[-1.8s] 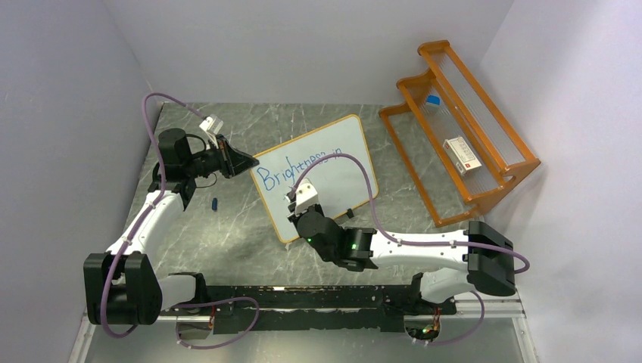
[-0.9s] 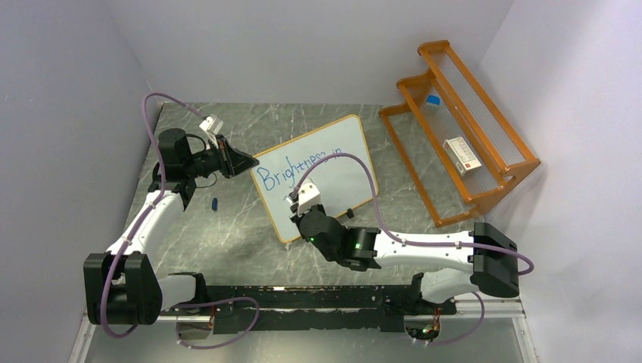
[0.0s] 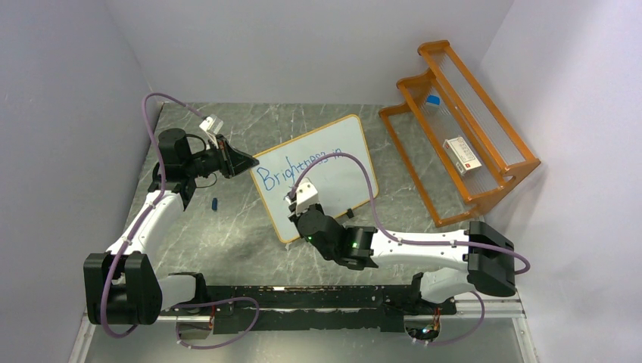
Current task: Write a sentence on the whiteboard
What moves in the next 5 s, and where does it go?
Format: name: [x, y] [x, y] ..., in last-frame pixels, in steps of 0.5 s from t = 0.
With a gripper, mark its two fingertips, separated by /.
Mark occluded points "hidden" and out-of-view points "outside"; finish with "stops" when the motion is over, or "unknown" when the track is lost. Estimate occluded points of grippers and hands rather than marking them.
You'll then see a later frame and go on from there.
robot's right gripper: [294, 208]/[297, 206] [296, 208]/[299, 206] [299, 209]/[302, 208] [299, 211]/[302, 209] [300, 211]/[303, 209] [303, 207]/[306, 205] [304, 203]/[306, 202] [303, 203]/[306, 202] [305, 208]/[308, 207] [307, 213]/[309, 212] [306, 218]/[309, 217]

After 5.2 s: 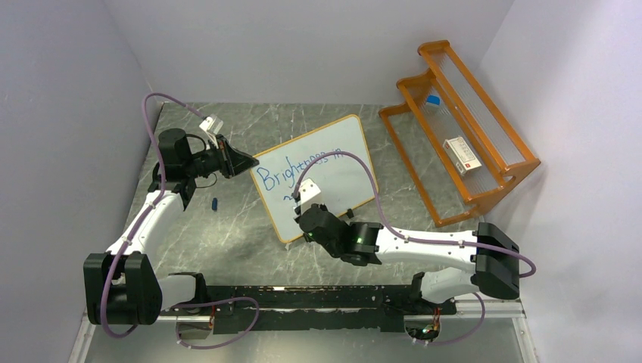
white marker pen: [298, 219] [303, 211] [307, 202] [305, 202] [306, 203] [308, 205] [308, 203] stops
robot's right gripper: [302, 216]/[305, 215] [304, 209]/[307, 207] [308, 200]/[311, 198] [307, 201]/[310, 199] [307, 203]/[309, 202] [311, 206]/[314, 204] [313, 203]/[316, 202] [310, 199]/[312, 197] stops

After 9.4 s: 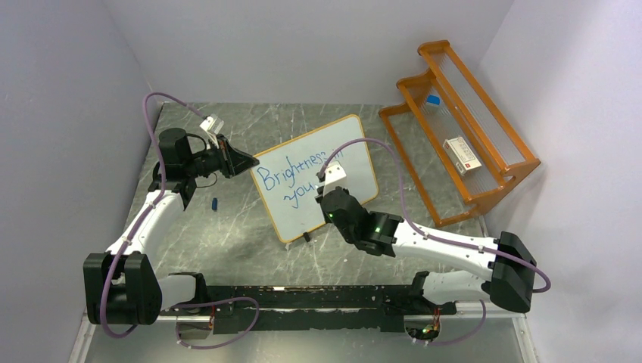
white marker pen: [320, 199] [320, 198] [321, 198] [321, 198] [321, 198] [321, 198] [320, 195] [321, 193] [323, 191] [329, 188] [340, 185]
robot's right gripper: [323, 196]/[326, 195] [319, 192]/[322, 191] [321, 193]/[324, 192] [324, 198]/[327, 197] [324, 199]/[327, 198] [324, 198]/[327, 197] [323, 196]/[326, 195] [323, 192]/[326, 190] [325, 191]/[328, 189] [329, 187]/[332, 186] [340, 184]/[343, 183]

